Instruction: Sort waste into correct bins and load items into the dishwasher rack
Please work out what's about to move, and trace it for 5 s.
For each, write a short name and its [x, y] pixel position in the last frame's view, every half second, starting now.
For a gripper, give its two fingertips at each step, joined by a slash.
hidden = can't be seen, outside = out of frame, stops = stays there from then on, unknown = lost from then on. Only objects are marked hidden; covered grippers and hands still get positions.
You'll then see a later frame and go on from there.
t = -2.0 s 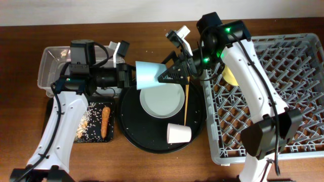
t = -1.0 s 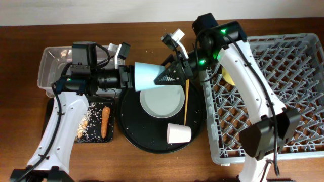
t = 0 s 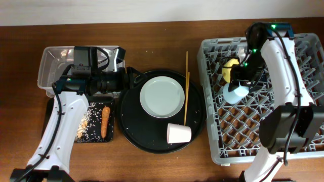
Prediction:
light blue cup: [235, 93] [233, 98] [230, 96] [228, 96] [226, 98] [224, 101] stops
pale pink cup: [179, 133] [179, 133] [179, 133] [179, 131] [178, 126] [178, 121] [178, 119] [178, 119] [177, 116] [164, 102] [150, 85]
pale grey plate: [162, 97] [162, 97] [162, 97] [162, 97] [161, 96] [161, 96] [161, 96] [161, 96] [159, 91] stops
wooden chopstick: [187, 78] [187, 78] [187, 78] [187, 78] [187, 78] [187, 77] [187, 77] [187, 76] [192, 75] stops
robot's left gripper: [136, 79]/[146, 77] [136, 79]/[146, 77] [136, 79]/[146, 77] [136, 80]/[146, 77] [155, 113]/[169, 115] [166, 134]/[181, 137] [177, 137]/[177, 137] [156, 129]/[168, 128] [180, 117]/[180, 117] [176, 106]/[176, 106] [153, 97]/[153, 97]
robot's right gripper: [231, 90]/[244, 92] [228, 96]/[240, 97] [225, 94]/[236, 96] [219, 95]/[241, 97] [219, 95]/[244, 97] [219, 95]/[244, 97] [219, 95]/[244, 98] [219, 95]/[244, 97] [219, 95]/[244, 97] [212, 95]/[235, 97] [174, 87]/[178, 85]

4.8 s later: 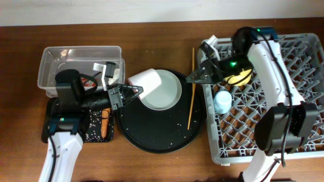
pale pink cup: [145, 83] [158, 89] [168, 89] [175, 87] [183, 85] [236, 91] [264, 96] [252, 101] hidden hidden [252, 101]
robot's left gripper: [142, 89]/[142, 89] [160, 96]/[160, 96] [161, 98]/[161, 98] [160, 97]/[161, 99] [158, 91]/[162, 96] [145, 93]/[155, 94] [126, 95]/[142, 93] [123, 96]/[144, 92] stops
robot's right gripper: [186, 82]/[192, 81] [169, 92]/[173, 89] [165, 94]/[168, 92] [164, 92]/[166, 91] [185, 85]/[189, 85] [273, 90]/[285, 97] [252, 93]/[265, 98] [245, 93]/[268, 104] [204, 71]/[216, 73] [184, 62]/[192, 62] [190, 62]/[196, 62]

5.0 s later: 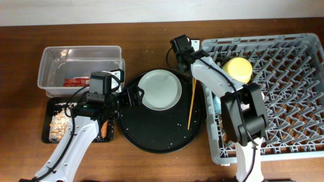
wooden chopstick: [193, 74] [193, 74] [193, 74] [195, 69] [222, 72] [259, 78] [270, 88] hidden hidden hidden [268, 93]
robot's left gripper: [122, 96]/[143, 92] [122, 96]/[143, 92] [122, 96]/[143, 92] [122, 96]/[143, 92] [122, 96]/[143, 92] [121, 96]/[142, 92] [121, 96]/[142, 92] [121, 95]/[143, 92] [107, 99]/[129, 91] stops
robot's right gripper: [190, 62]/[196, 62] [191, 67]/[197, 68] [193, 67]/[195, 67] [194, 59]/[194, 59] [219, 59]/[219, 59] [281, 65]/[281, 65] [269, 74]/[273, 74] [224, 68]/[227, 70] [169, 92]/[179, 93] [189, 96]/[195, 97] [190, 99]/[194, 100]

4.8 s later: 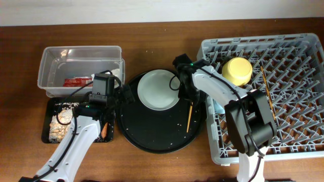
wooden chopstick: [192, 104] [195, 99] [199, 94] hidden [265, 80] [265, 84] [266, 87] stops
robot's left gripper: [107, 98]/[129, 91] [107, 98]/[129, 91] [107, 99]/[129, 91] [108, 99]/[130, 91] [109, 99]/[131, 92] [109, 99]/[131, 91] [109, 99]/[131, 91] [104, 100]/[126, 91] [101, 98]/[123, 89] stops
robot's right gripper: [189, 98]/[194, 99] [189, 99]/[194, 100] [192, 97]/[193, 97] [242, 63]/[242, 63] [278, 70]/[278, 70] [272, 76]/[272, 76] [269, 75]/[275, 75] [241, 75]/[246, 77] [172, 80]/[184, 77] [172, 74]/[177, 74] [179, 86]/[185, 85]

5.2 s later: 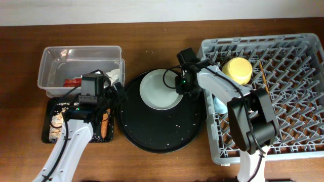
pale grey plate: [161, 89] [161, 89] hidden hidden [277, 77] [293, 73] [291, 73] hidden hidden [277, 81] [277, 81]
robot's right gripper: [179, 88]/[185, 88] [179, 88]/[182, 88] [183, 79]/[183, 79] [323, 56]/outside [310, 65]/[310, 65] [317, 57]/[317, 57] [293, 61]/[293, 61] [309, 54]/[309, 54] [284, 62]/[302, 51] [225, 65]/[250, 57] [222, 65]/[246, 57]

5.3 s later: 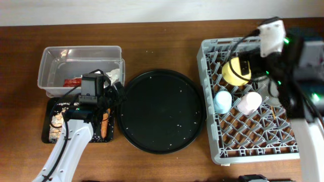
robot's left gripper: [101, 98]/[123, 88] [101, 98]/[123, 89] [101, 98]/[123, 89] [101, 98]/[123, 89] [101, 98]/[123, 89] [101, 98]/[123, 89] [88, 112]/[112, 104] [86, 108]/[108, 109] [79, 119]/[103, 112] [77, 118]/[104, 112] [80, 117]/[106, 112]
robot's right gripper: [241, 52]/[275, 43] [277, 140]/outside [237, 113]/[271, 105] [228, 112]/[253, 112] stops

